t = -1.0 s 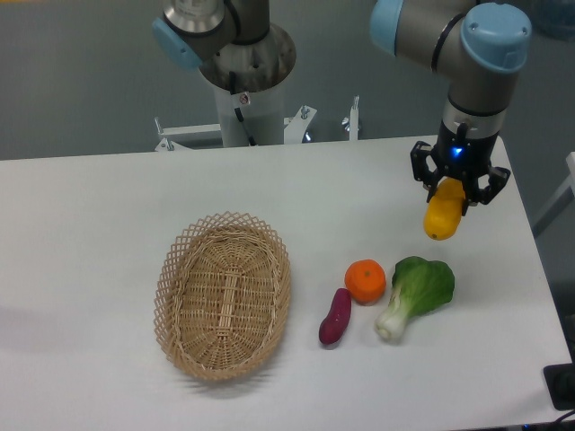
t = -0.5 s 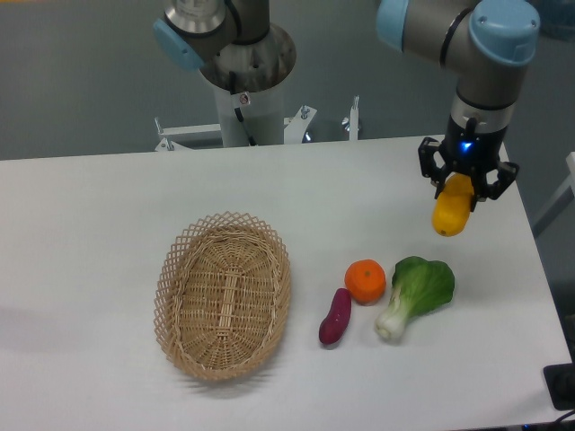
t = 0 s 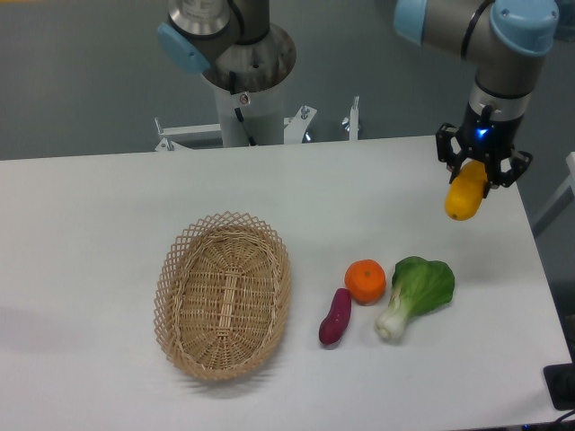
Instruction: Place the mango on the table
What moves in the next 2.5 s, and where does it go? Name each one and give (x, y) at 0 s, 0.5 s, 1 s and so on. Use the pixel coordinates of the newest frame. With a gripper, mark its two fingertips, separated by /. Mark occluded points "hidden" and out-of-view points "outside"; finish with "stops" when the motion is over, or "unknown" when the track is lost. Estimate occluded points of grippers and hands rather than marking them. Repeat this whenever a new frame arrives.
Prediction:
yellow mango: (466, 190) (460, 207) (446, 218) (434, 220) (428, 220) (428, 220)
gripper: (482, 192)/(458, 182) (475, 210)/(453, 199) (453, 220)/(434, 209) (445, 219)/(424, 206) (462, 221)/(422, 198) (494, 220)/(447, 200)

